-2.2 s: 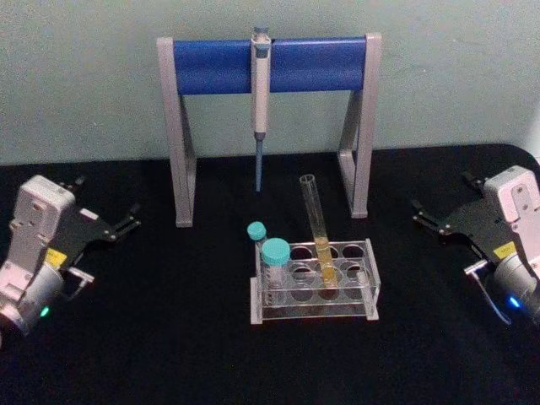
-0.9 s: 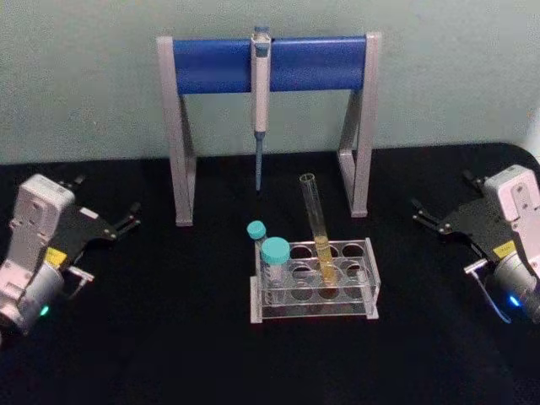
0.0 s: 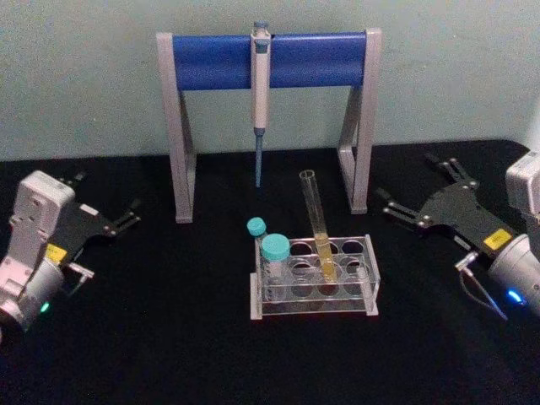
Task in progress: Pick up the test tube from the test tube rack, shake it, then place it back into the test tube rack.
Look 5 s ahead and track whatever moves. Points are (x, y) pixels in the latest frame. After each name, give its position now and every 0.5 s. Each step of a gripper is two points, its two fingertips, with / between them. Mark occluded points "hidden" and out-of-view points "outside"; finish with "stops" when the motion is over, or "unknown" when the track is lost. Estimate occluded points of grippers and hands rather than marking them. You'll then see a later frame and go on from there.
glass test tube with yellow liquid: (319, 232) (319, 232) (319, 232) (319, 232) (319, 232) (320, 232) (321, 233) (325, 213) (351, 158) (361, 133) (351, 147)
robot's right gripper: (390, 198)/(435, 165) (330, 217)/(369, 179) (302, 227)/(339, 191) (299, 230)/(335, 195) (299, 228)/(334, 195) (306, 221)/(326, 202) (313, 216)/(322, 207) (317, 205)/(325, 197) (356, 131)/(366, 123) (362, 124)/(373, 116) (347, 134)/(358, 126)

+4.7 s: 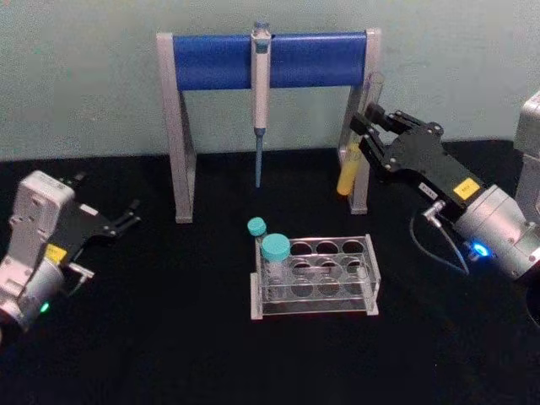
glass test tube with yellow liquid: (360, 134) (345, 155) (351, 150) (356, 144) (354, 147) (363, 188) (391, 167) (371, 175) (351, 184) (383, 180) (380, 148)
robot's right gripper: (360, 125)/(371, 118) (343, 148)/(352, 139) (382, 176)/(390, 165) (394, 134)/(405, 125) (355, 132)/(364, 125) (359, 173)/(366, 164) (389, 158)/(398, 149) (363, 136)/(373, 129) (338, 160)/(345, 151) (385, 170)/(392, 162) (388, 134)/(397, 127)

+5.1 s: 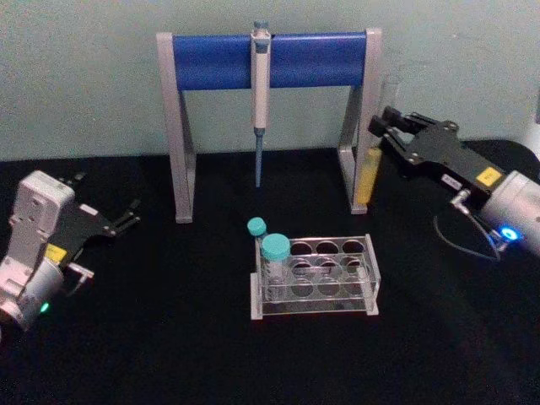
glass test tube with yellow liquid: (376, 140) (344, 158) (336, 183) (334, 193) (330, 200) (326, 207) (325, 216) (324, 226) (324, 234) stops
robot's right gripper: (380, 129)/(390, 122) (339, 144)/(347, 136) (334, 174)/(341, 164) (331, 182)/(339, 172) (326, 188)/(333, 179) (323, 196)/(331, 187) (321, 203)/(328, 195) (320, 212)/(327, 203) (320, 218)/(327, 210) stops

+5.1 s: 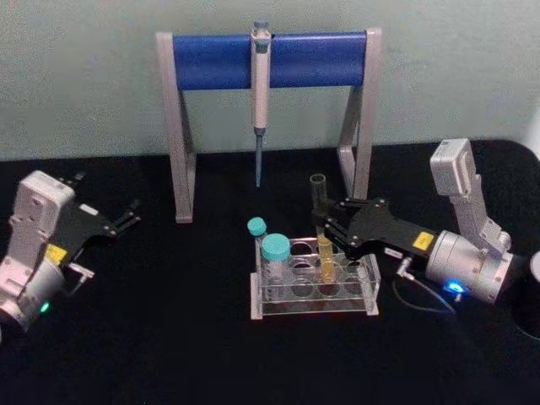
robot's right gripper: (318, 220)/(325, 212) (317, 221)/(326, 210) (308, 230)/(332, 201) (306, 234)/(336, 198) (316, 208)/(348, 172) (387, 155)/(436, 136) (400, 219)/(448, 203) stops

